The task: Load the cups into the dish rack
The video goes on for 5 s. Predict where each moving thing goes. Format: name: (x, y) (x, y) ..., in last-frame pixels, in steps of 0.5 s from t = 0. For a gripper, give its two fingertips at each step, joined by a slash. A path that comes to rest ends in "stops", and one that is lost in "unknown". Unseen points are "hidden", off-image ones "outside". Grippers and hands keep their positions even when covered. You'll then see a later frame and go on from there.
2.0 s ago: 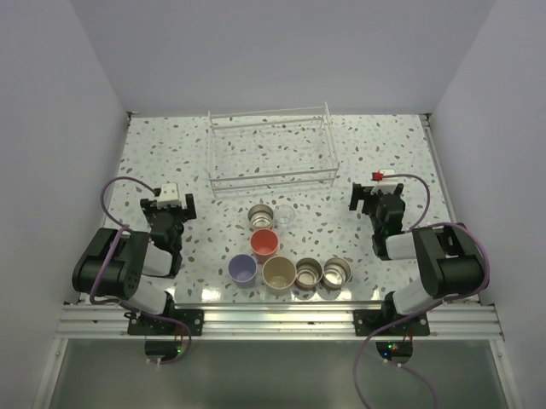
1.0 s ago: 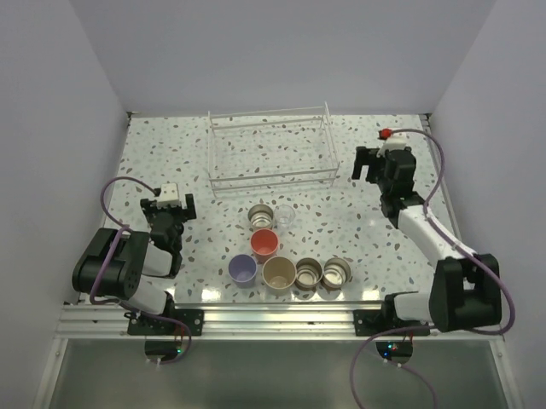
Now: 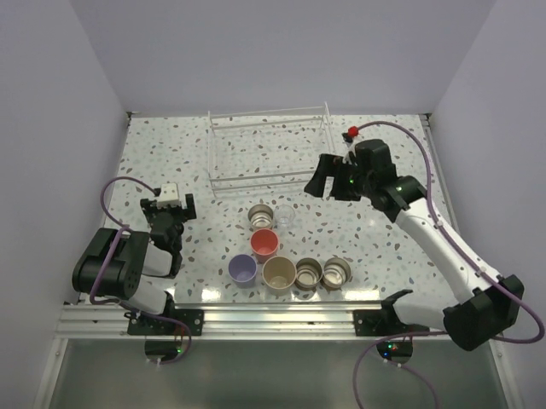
clear glass cup: (284, 216) (284, 216) (284, 216) (285, 216) (289, 208) (300, 185) (288, 142) (263, 105) (262, 85) (249, 96) (234, 111)
robot's left gripper: (156, 198)/(186, 195) (156, 198)/(186, 195) (156, 198)/(186, 195) (156, 198)/(186, 195) (157, 198)/(186, 195) (149, 166)/(180, 160) (155, 127)/(187, 121) (201, 114)/(217, 114) (209, 109)/(212, 120) (215, 101)/(214, 110) (219, 106)/(218, 113)
robot's right gripper: (306, 188)/(331, 191) (290, 208)/(310, 208) (286, 217)/(301, 216) (290, 215)/(294, 215) (299, 210)/(301, 209) (312, 186)/(313, 186) (300, 132)/(301, 132) (269, 112)/(270, 113) (267, 88)/(267, 89) (253, 107)/(253, 108) (242, 116)/(242, 117)

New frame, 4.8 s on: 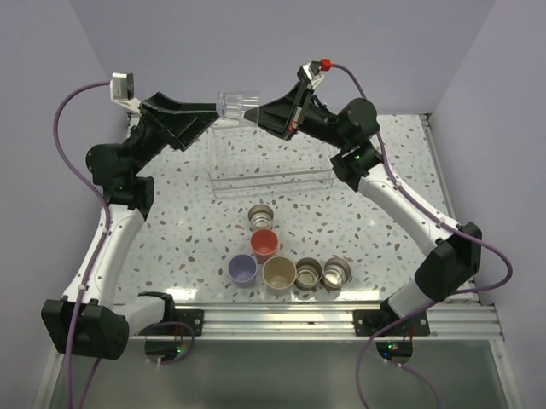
clear glass cup: (238, 108) (230, 115) (228, 118) (231, 120) (232, 105) (229, 105) hidden hidden hidden hidden (229, 132)
robot's left gripper: (217, 104)/(216, 111) (222, 109)/(221, 115) (222, 110)/(222, 114) (224, 113)/(228, 115) (223, 97)/(230, 98) (220, 92)/(233, 92) (231, 118)/(245, 118) (229, 127)/(242, 128) (226, 129)/(240, 131) (223, 124)/(248, 126) (217, 100)/(241, 96)
robot's right gripper: (246, 113)/(246, 114) (234, 123)/(234, 123) (233, 124)/(233, 125) (234, 130)/(237, 142) (273, 141)/(282, 152) (298, 176)/(314, 182) (307, 192)/(325, 194) (305, 193)/(324, 193) stops

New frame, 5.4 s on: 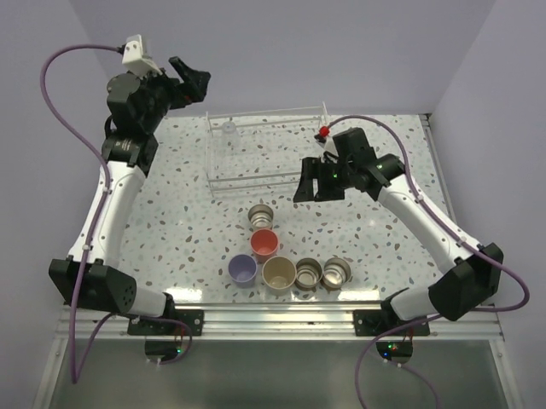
cream and brown steel-lined cup: (261, 218) (261, 218) (261, 218) (262, 217) (266, 215) (263, 186) (257, 148) (247, 130) (244, 124) stops
robot's left gripper: (179, 79)/(208, 73) (184, 169)/(212, 162) (179, 183)/(208, 175) (178, 182)/(205, 175) (180, 182)/(207, 176) (186, 170)/(213, 165) (217, 143)/(234, 144) (228, 138)/(236, 142) (232, 129)/(234, 134) (234, 126)/(233, 128) (234, 125)/(232, 125)
robot's right gripper: (295, 199)/(314, 199) (273, 211)/(291, 208) (268, 214)/(284, 215) (271, 218)/(280, 219) (277, 217)/(278, 217) (287, 190)/(288, 190) (270, 153)/(271, 154) (254, 138)/(254, 138) (251, 132)/(251, 133) (249, 134)/(249, 135) (248, 136)/(248, 136)

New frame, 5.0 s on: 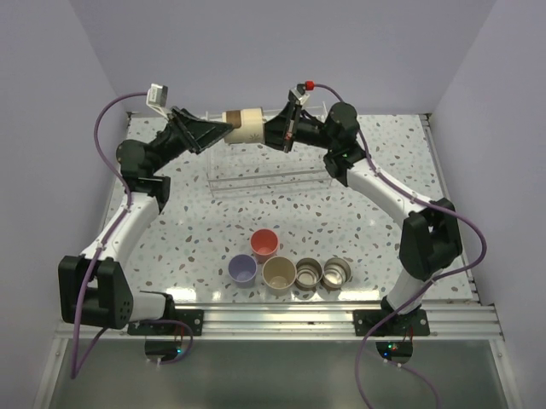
cream and brown steel-lined cup: (244, 126) (246, 127) (249, 121) (243, 110) (231, 127) (230, 149) (229, 160) (229, 159) (228, 155) stops
robot's left gripper: (234, 125)/(232, 124) (234, 126)/(233, 125) (237, 121)/(238, 118) (227, 95)/(239, 91) (221, 127)/(241, 127) (218, 139)/(238, 141) (219, 151)/(238, 153) (219, 149)/(238, 151) (219, 144)/(239, 146) (215, 137)/(243, 137) (208, 116)/(238, 115)
robot's right gripper: (248, 135)/(248, 136) (246, 136)/(248, 147) (269, 131)/(273, 147) (297, 138)/(304, 153) (302, 158)/(312, 172) (303, 161)/(314, 175) (303, 167)/(314, 181) (304, 170)/(315, 183) (305, 172)/(316, 185) (305, 176)/(318, 189) (302, 186)/(317, 197)

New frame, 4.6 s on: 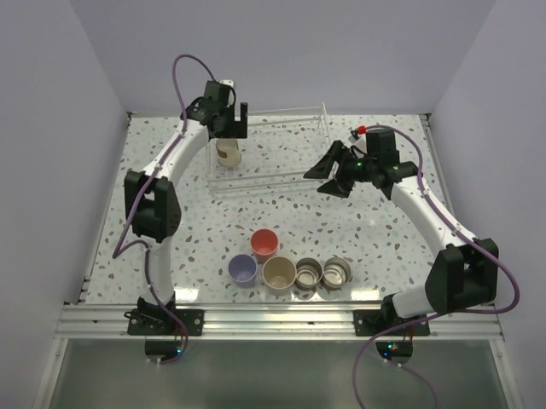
coral red cup: (264, 245) (264, 245) (264, 245) (264, 245) (264, 245) (264, 245) (269, 227) (268, 156) (266, 103) (254, 92) (231, 107)
robot's left gripper: (215, 134)/(243, 134) (204, 114)/(236, 114) (171, 130)/(203, 123) (195, 155)/(222, 150) (198, 157)/(224, 153) (198, 157)/(224, 154) (200, 151)/(226, 148) (196, 141)/(223, 137) (201, 105)/(213, 105) (214, 110)/(215, 112) (221, 109)/(221, 112)
robot's right gripper: (305, 176)/(318, 189) (288, 193)/(308, 199) (272, 218)/(297, 209) (276, 224)/(297, 216) (269, 237)/(284, 231) (274, 240)/(278, 239) (278, 228)/(280, 228) (295, 149)/(296, 149) (273, 110)/(273, 110) (269, 103)/(268, 103) (244, 117)/(244, 118)

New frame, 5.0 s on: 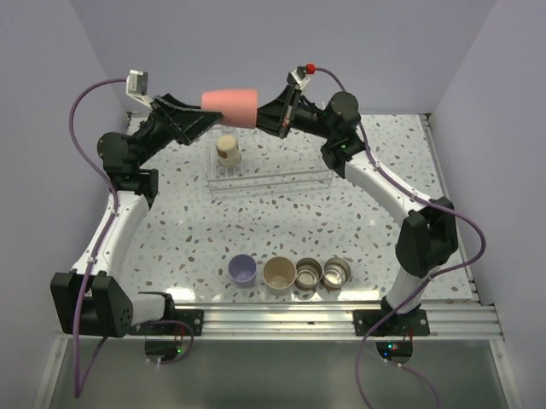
coral red cup: (230, 107) (229, 110) (230, 110) (237, 101) (261, 89) (265, 112) (260, 131) (256, 134) stops
robot's left gripper: (221, 109)/(221, 112) (222, 109)/(221, 112) (222, 106)/(222, 107) (224, 95)/(226, 96) (242, 71)/(256, 68) (256, 107)/(275, 108) (251, 120)/(269, 122) (248, 127)/(266, 129) (242, 121)/(269, 124) (222, 79)/(255, 78) (204, 142)/(236, 139)
robot's right gripper: (244, 118)/(244, 118) (242, 120)/(242, 121) (241, 121)/(241, 122) (251, 122)/(257, 140) (296, 153)/(312, 165) (305, 173)/(326, 183) (307, 176)/(329, 184) (307, 175)/(329, 184) (307, 175)/(329, 184) (289, 223)/(316, 218) (288, 259)/(303, 251)

